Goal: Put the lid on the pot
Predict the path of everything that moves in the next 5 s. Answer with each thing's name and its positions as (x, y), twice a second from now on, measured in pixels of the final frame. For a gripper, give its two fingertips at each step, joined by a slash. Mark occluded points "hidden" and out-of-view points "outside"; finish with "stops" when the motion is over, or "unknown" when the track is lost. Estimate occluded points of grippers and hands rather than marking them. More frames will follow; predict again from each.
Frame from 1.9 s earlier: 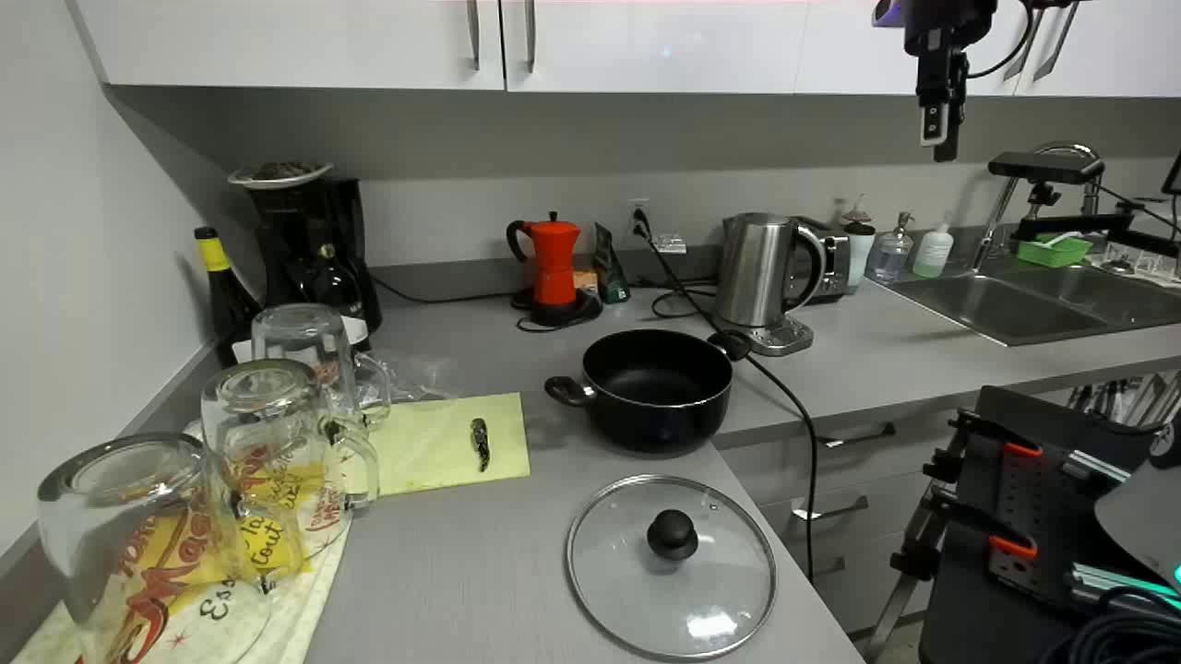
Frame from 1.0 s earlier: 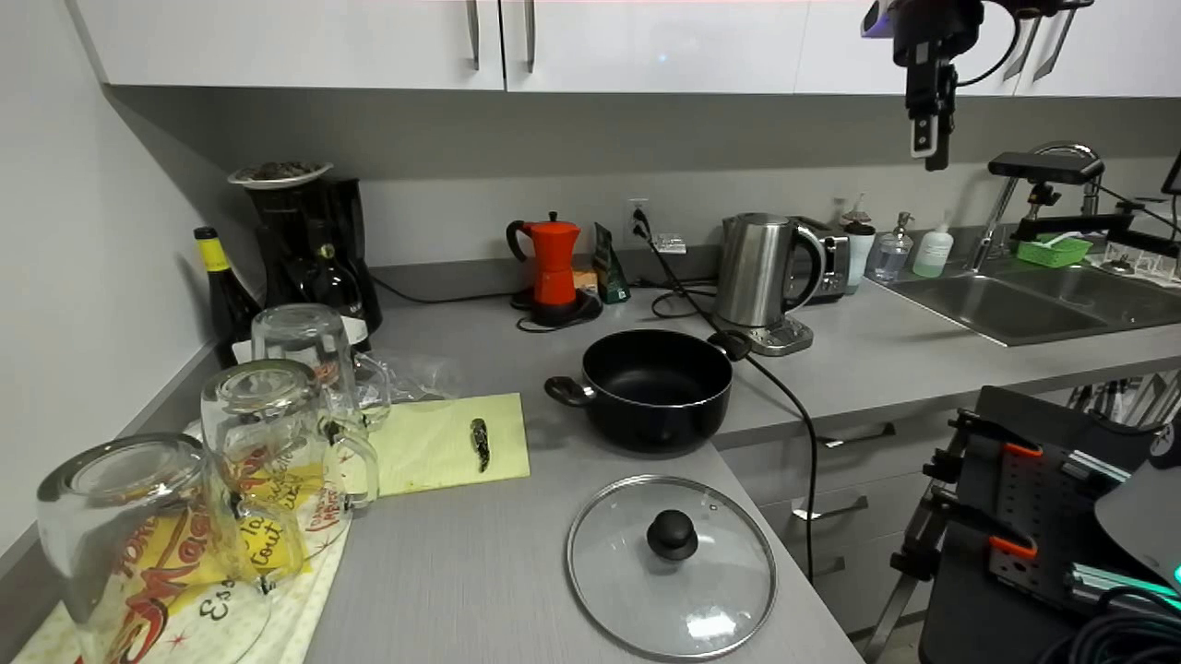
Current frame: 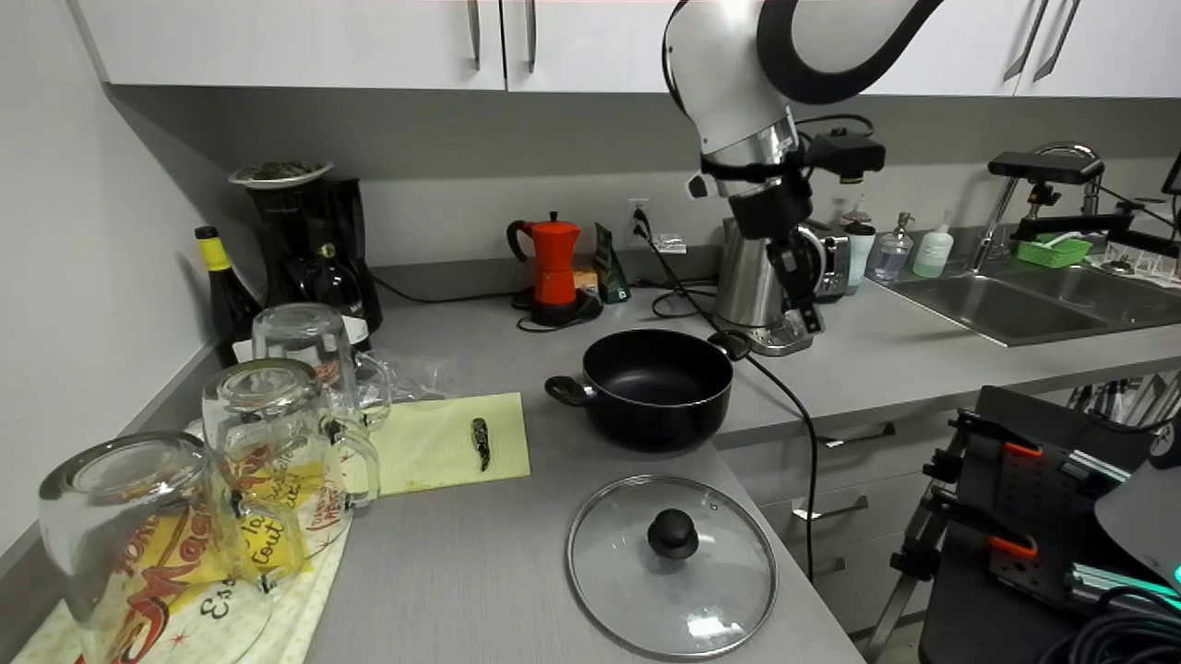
glass lid with black knob: (672, 564) (672, 564) (672, 564) (672, 564) (672, 564) (672, 564) (672, 564) (671, 564) (667, 562) (663, 559) (650, 522)
gripper: (804, 298)/(813, 331) (732, 352)/(753, 396) (685, 407)/(715, 453) (682, 451)/(720, 493) (674, 489)/(721, 531) (640, 504)/(690, 546) (641, 508)/(693, 550) (653, 515)/(697, 550) (659, 520)/(687, 542) (650, 515)/(677, 538) (636, 477)/(662, 504)

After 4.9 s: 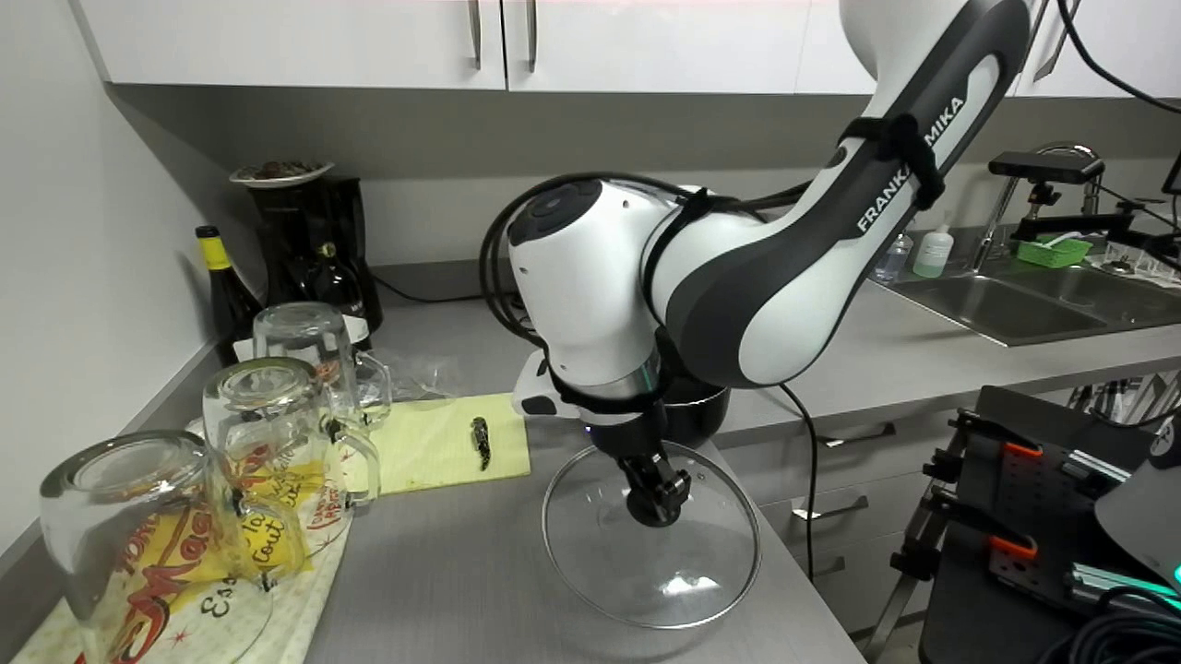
glass lid with black knob: (651, 533) (644, 448) (646, 367) (652, 348) (659, 328) (662, 332) (657, 330) (654, 347) (653, 354) stops
gripper: (637, 485)/(664, 512) (634, 404)/(653, 431) (640, 330)/(651, 354) (651, 287)/(654, 306) (656, 295)/(658, 312) (660, 300)/(660, 316) (657, 300)/(655, 314) (653, 317)/(651, 330) stops

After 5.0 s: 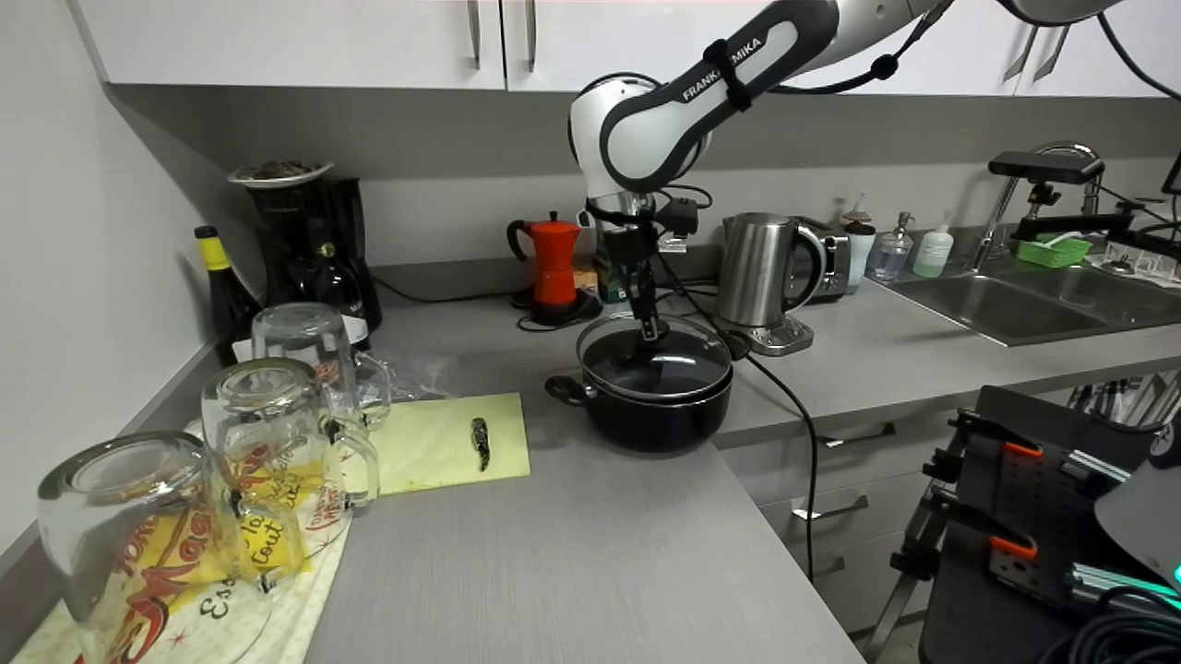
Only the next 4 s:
gripper: (654, 325)/(652, 338) (655, 332)/(653, 345) (656, 335)/(655, 347) (656, 335)/(655, 347) (660, 337)/(659, 349) (665, 340)/(664, 352) (666, 340)/(664, 355) (662, 331)/(662, 354) (665, 298)/(666, 324)

